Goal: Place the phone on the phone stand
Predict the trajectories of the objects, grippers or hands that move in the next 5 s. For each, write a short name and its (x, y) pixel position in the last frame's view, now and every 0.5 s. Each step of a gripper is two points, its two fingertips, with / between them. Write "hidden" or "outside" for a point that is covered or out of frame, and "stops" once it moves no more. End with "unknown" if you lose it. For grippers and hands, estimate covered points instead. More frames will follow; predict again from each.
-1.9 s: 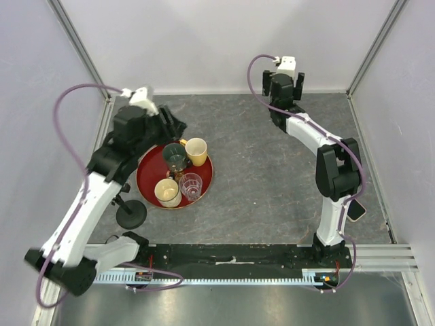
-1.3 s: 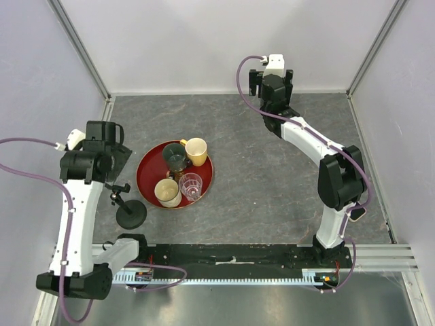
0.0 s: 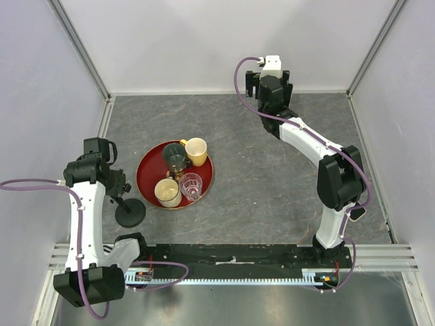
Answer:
phone in cream case: (345, 202) (345, 202) (345, 202) (345, 202) (345, 202) (345, 202) (345, 202) (345, 202) (345, 202) (339, 196) (326, 187)
black round-base phone stand: (126, 204) (124, 165) (136, 121) (235, 96) (241, 124) (254, 155) (268, 173) (275, 183) stops
robot's left gripper: (122, 191)/(123, 186) (119, 176)/(119, 176) (129, 122)/(129, 122) (221, 97)/(221, 97) (234, 121)/(234, 121) (242, 150)/(242, 150) (258, 163)/(258, 176) (256, 153)/(258, 174) (236, 115)/(249, 137) (230, 116)/(244, 136) (226, 115)/(241, 133)
robot's right gripper: (255, 81)/(279, 81) (254, 81)/(278, 81) (245, 85)/(268, 83) (238, 121)/(253, 105) (248, 112)/(265, 97) (302, 88)/(323, 101) (314, 144)/(332, 162) (341, 174)/(352, 195) (355, 197)/(359, 219) (356, 195)/(361, 217) (323, 155)/(339, 170)

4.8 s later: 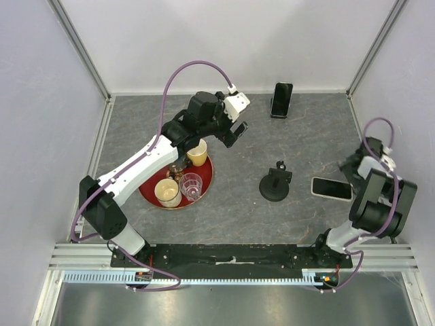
phone in cream case: (332, 189) (320, 185) (319, 185) (319, 185) (319, 185) (319, 185) (318, 183) (318, 181) (318, 180) (317, 156) (309, 122)
robot's left gripper: (226, 115)/(241, 133) (226, 115)/(241, 134) (225, 117)/(240, 135) (227, 117)/(241, 136) (227, 118)/(241, 136) (228, 118)/(242, 137) (229, 119)/(243, 138) (229, 119)/(243, 138) (229, 119)/(243, 138) (229, 118)/(246, 135) (250, 118)/(258, 134)
robot's right gripper: (342, 171)/(353, 190) (328, 153)/(344, 169) (314, 170)/(325, 188) (315, 171)/(325, 191) (315, 178)/(323, 198) (314, 176)/(322, 197) (315, 172)/(322, 193) (314, 171)/(322, 191) (314, 174)/(322, 189) (314, 165)/(326, 180) (297, 115)/(316, 122)

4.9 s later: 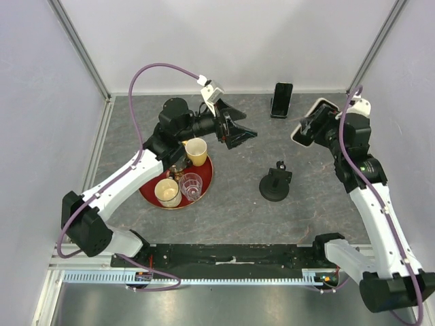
phone in cream case: (315, 122) (282, 120) (273, 119) (249, 109) (253, 114) (255, 118) (249, 134) (247, 154) (247, 168) (246, 176) (246, 179)
robot's left gripper: (247, 116)/(257, 132) (260, 130)/(264, 142) (263, 135)/(263, 135) (240, 124)/(240, 124) (242, 131)/(242, 131) (245, 135)/(245, 136) (244, 133)/(241, 141) (229, 143)/(230, 154) (239, 157)/(240, 163) (242, 157)/(244, 163) (247, 163)/(249, 167)
robot's right gripper: (304, 120)/(323, 128) (271, 118)/(288, 124) (263, 120)/(280, 126) (254, 141)/(272, 132) (245, 142)/(255, 135) (244, 141)/(247, 138) (243, 154)/(244, 153) (247, 183)/(247, 183) (247, 191)/(247, 191) (248, 196)/(248, 195) (248, 199)/(248, 198)

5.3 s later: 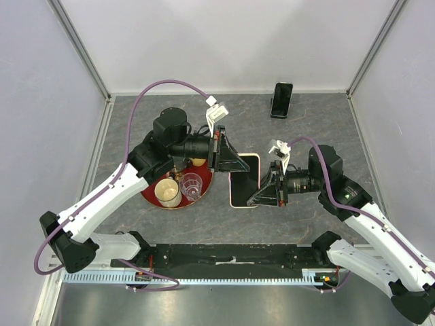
phone in cream case: (245, 181) (233, 176) (217, 165) (233, 173) (237, 177) (238, 179) (240, 179) (241, 177) (238, 178) stops
black round-base phone stand: (275, 183) (275, 183) (275, 183) (275, 183) (271, 182) (266, 182) (256, 182) (249, 184) stops
robot's left gripper: (249, 166)/(250, 167) (238, 163)/(239, 163) (214, 149)/(215, 150) (236, 159)/(236, 160) (244, 162)/(244, 163) (242, 167)/(242, 168) (242, 165)/(242, 166) (245, 164)/(245, 165) (238, 163)/(238, 164) (234, 165)/(234, 166) (234, 165)/(234, 166)
robot's right gripper: (247, 200)/(247, 200) (245, 197)/(254, 180) (279, 172)/(303, 169) (290, 180)/(298, 180) (284, 181)/(293, 181) (287, 175)/(287, 175) (268, 175)/(268, 175) (254, 182)/(263, 180) (262, 183)/(269, 180) (261, 180)/(266, 177) (258, 178)/(261, 176)

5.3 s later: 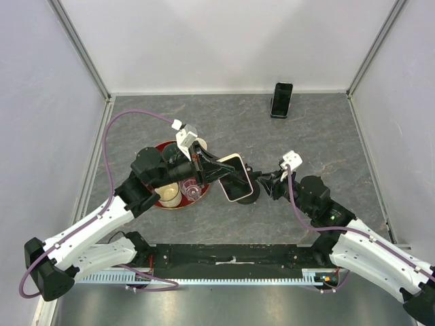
phone in cream case: (235, 177) (242, 176) (250, 175) (257, 174) (256, 176) (256, 173) (257, 168) (256, 160) (250, 150) stops
black round-base phone stand: (247, 185) (247, 185) (247, 185) (247, 185) (245, 185) (245, 183) (246, 181) (246, 174) (241, 163) stops
robot's left gripper: (233, 165)/(234, 166) (234, 165)/(235, 166) (258, 173)/(257, 174) (259, 167)/(258, 169) (260, 167)/(259, 168) (257, 165)/(256, 167) (257, 165)/(257, 167) (255, 146)/(256, 147) (249, 142)/(251, 143) (236, 153)/(247, 159) (210, 150)/(220, 159)
robot's right gripper: (257, 178)/(261, 175) (260, 175)/(261, 174) (260, 173)/(260, 173) (263, 171)/(263, 171) (259, 172)/(259, 172) (260, 169)/(260, 169) (264, 172)/(264, 172) (251, 188)/(251, 188) (281, 170)/(289, 171) (256, 178)/(274, 173) (244, 153)/(263, 140)

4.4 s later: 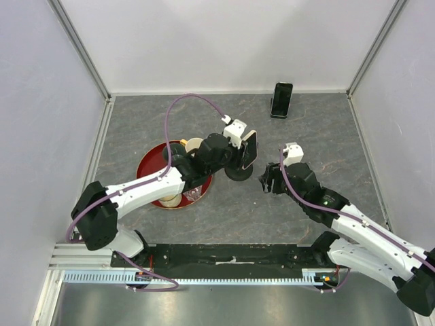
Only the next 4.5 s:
phone in cream case: (249, 149) (248, 149) (248, 149) (248, 149) (248, 145) (248, 123) (249, 100) (251, 90) stops
black round-base phone stand: (240, 162) (240, 162) (240, 162) (240, 162) (240, 159) (244, 139) (247, 119) (250, 109) stops
robot's left gripper: (239, 149)/(248, 154) (214, 148)/(226, 157) (210, 168)/(216, 181) (211, 172)/(216, 184) (211, 173)/(216, 185) (209, 173)/(215, 185) (206, 175)/(212, 188) (205, 178)/(211, 190) (204, 179)/(210, 191) (197, 185)/(202, 197)
robot's right gripper: (259, 178)/(275, 175) (245, 156)/(265, 144) (244, 147)/(256, 131) (236, 150)/(250, 133) (234, 147)/(248, 133) (236, 124)/(254, 118) (238, 86)/(257, 84) (245, 73)/(263, 72) (242, 74)/(264, 72) (254, 87)/(278, 88)

